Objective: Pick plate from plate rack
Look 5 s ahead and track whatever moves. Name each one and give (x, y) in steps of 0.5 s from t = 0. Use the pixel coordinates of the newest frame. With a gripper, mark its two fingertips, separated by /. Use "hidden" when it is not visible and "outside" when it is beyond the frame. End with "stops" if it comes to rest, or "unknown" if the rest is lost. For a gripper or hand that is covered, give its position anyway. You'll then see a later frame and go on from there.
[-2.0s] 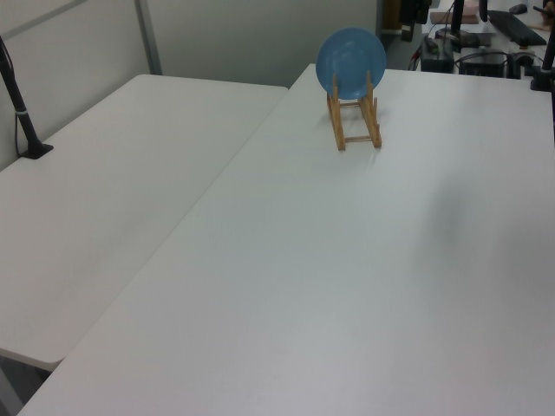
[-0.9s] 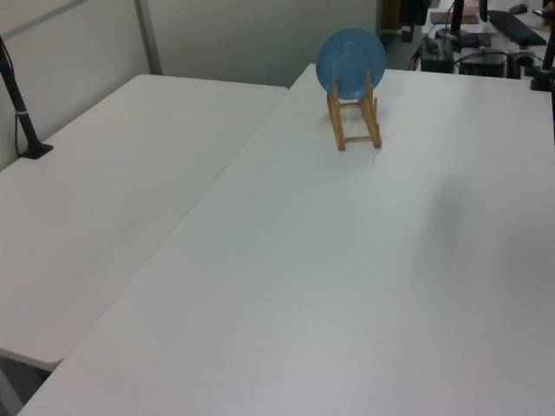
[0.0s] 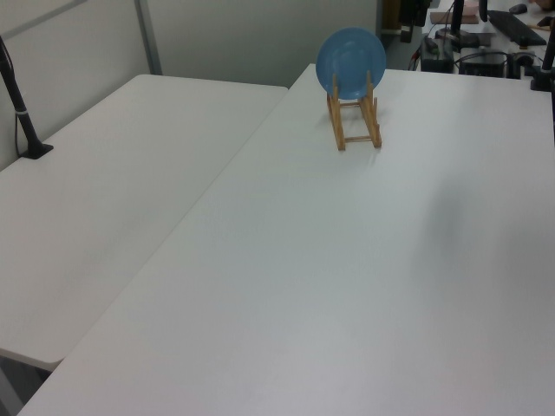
gripper: (419, 27)/(406, 42) (419, 27)/(406, 42) (419, 27)/(406, 42) (419, 27)/(406, 42) (420, 26)/(407, 41) (423, 24)/(409, 39) (425, 16)/(412, 33) (402, 10)/(386, 27) (392, 18)/(374, 35) (382, 27)/(362, 40) (383, 30)/(364, 40)

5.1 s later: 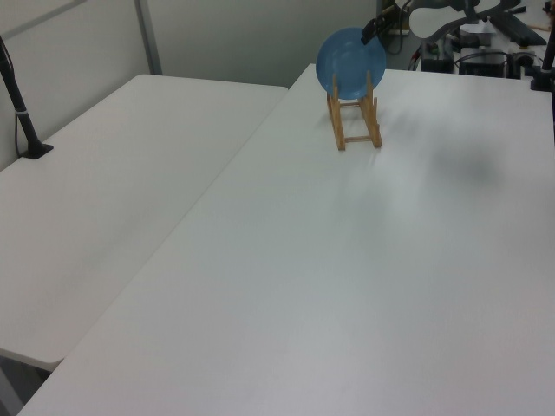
blue plate: (351, 63) (351, 63) (349, 59) (346, 47) (345, 31) (344, 33) (358, 65) (383, 117) (406, 167) (409, 181) (409, 186)
gripper: (382, 32)/(364, 42) (376, 39)/(365, 45) (375, 40)/(372, 42) (376, 39)/(374, 40) (376, 20)/(374, 20) (375, 19)/(374, 19) (388, 50)/(386, 50) (404, 104)/(403, 105) (418, 141)/(417, 141) (418, 154)/(417, 155) (422, 158)/(419, 165)

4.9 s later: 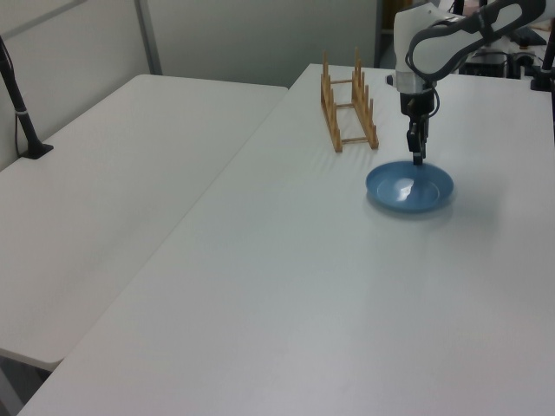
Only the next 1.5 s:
gripper: (421, 159)/(419, 164) (420, 141)/(412, 155) (429, 79)/(410, 90) (452, 38)/(432, 46)

